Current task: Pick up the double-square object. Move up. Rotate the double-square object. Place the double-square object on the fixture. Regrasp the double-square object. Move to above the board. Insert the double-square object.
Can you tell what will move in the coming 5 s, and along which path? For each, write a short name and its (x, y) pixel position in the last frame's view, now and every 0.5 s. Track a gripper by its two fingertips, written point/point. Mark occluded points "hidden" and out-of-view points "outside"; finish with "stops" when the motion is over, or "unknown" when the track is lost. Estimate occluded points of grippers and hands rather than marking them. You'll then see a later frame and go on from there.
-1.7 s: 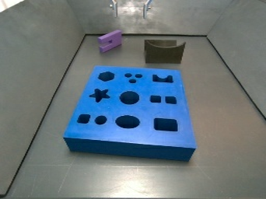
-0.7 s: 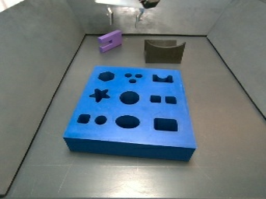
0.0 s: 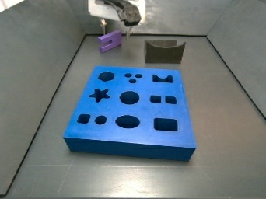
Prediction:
purple double-square block: (111, 41) (111, 41) (112, 42) (111, 39) (110, 31) (108, 26) (105, 29) (103, 28) (102, 26) (102, 25) (103, 24)
gripper: (127, 40)/(108, 36) (121, 46)/(113, 43) (121, 46)/(113, 43) (121, 45)/(113, 43) (121, 35)/(112, 33) (118, 32)/(109, 30) (116, 35)/(108, 33) (115, 36)/(109, 32) (113, 36)/(111, 32) (112, 36)/(112, 31) (110, 36)/(114, 32)

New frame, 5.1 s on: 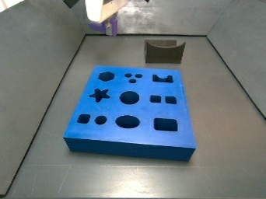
purple double-square block: (104, 24) (106, 24) (109, 25) (111, 24) (110, 27) (111, 37) (112, 40) stops
gripper: (110, 36)/(114, 32) (108, 35)/(116, 32) (107, 35)/(117, 33) (107, 34)/(117, 34) (106, 35)/(117, 36) (107, 46)/(117, 46) (102, 46)/(124, 47) (101, 34)/(124, 34) (98, 24)/(122, 23) (100, 29)/(121, 25) (102, 30)/(119, 24)

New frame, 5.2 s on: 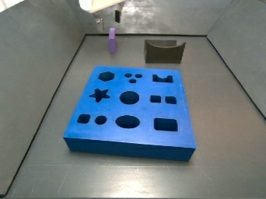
gripper: (103, 31)/(117, 23) (107, 32)/(114, 23) (111, 32)/(110, 22) (115, 32)/(106, 23) (119, 31)/(103, 23) (121, 30)/(100, 25) (122, 28)/(99, 26) (122, 34)/(99, 32) (122, 44)/(100, 42) (123, 51)/(101, 49) (123, 51)/(101, 49)

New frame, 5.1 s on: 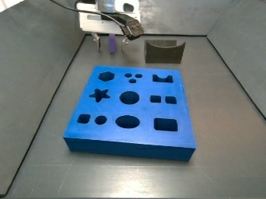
purple double-square block: (112, 40) (112, 40) (112, 40) (112, 40) (112, 40) (112, 40) (112, 40) (111, 35) (110, 23) (109, 11) (108, 1)
gripper: (123, 51)/(101, 49) (123, 51)/(101, 49) (123, 51)/(101, 49) (123, 51)/(101, 49) (123, 51)/(101, 49) (123, 51)/(101, 49) (123, 51)/(101, 49) (117, 45)/(107, 44) (116, 33)/(106, 32) (116, 21)/(105, 21) (115, 5)/(104, 4)

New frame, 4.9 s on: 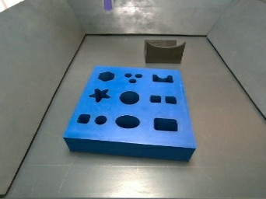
purple double-square block: (108, 1) hidden hidden hidden hidden hidden (162, 2) (165, 13) (164, 30) (165, 36) (165, 37)
gripper: (115, 8)/(104, 7) outside outside outside (156, 1)/(143, 2) (165, 5)/(152, 6) (173, 5)/(160, 6) (173, 18)/(161, 18) (172, 38)/(161, 38) (173, 42)/(161, 41) (182, 36)/(156, 36)

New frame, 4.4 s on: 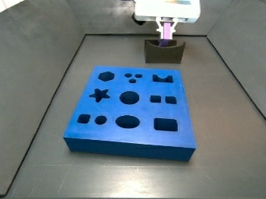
gripper: (173, 42)/(161, 41) (181, 40)/(155, 39) (185, 22)/(158, 22) (191, 1)/outside (192, 2)/outside (190, 2)/outside (189, 1)/outside outside outside outside (178, 19)/(152, 18)

